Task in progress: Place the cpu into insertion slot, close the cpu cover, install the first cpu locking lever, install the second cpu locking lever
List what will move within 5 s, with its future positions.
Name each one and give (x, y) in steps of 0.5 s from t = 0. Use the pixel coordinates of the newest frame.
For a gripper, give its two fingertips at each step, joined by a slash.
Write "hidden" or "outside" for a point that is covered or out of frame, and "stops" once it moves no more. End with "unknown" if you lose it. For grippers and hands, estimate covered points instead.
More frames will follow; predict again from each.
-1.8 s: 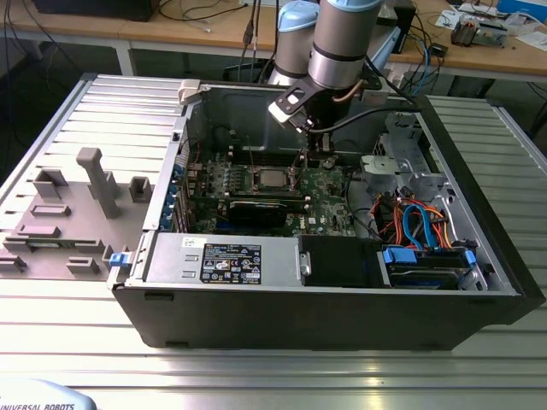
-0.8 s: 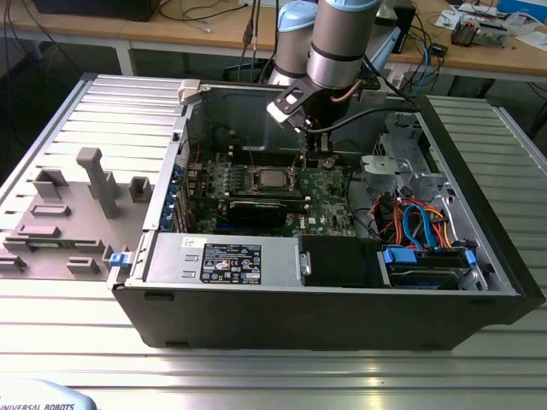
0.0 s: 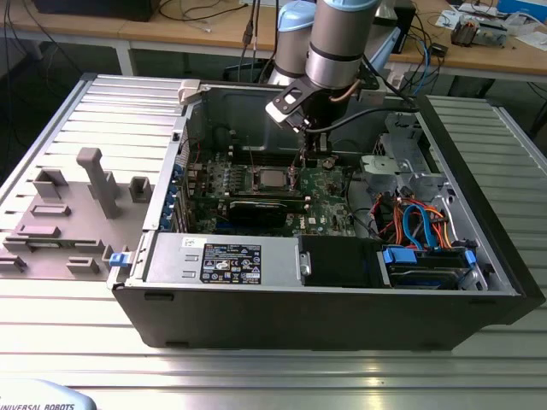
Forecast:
metal CPU socket cover: (297, 169) (296, 168) (296, 168) (296, 168) (295, 168) (294, 168) (294, 168) (294, 168) (293, 168) (290, 169) (285, 172)

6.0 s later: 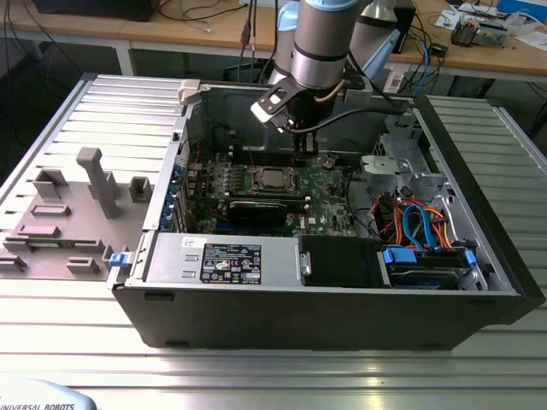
gripper: (297, 166)/(297, 166) (292, 166)/(292, 166) (287, 167)/(287, 167) (281, 167)/(281, 167) (277, 167)/(277, 166) stops

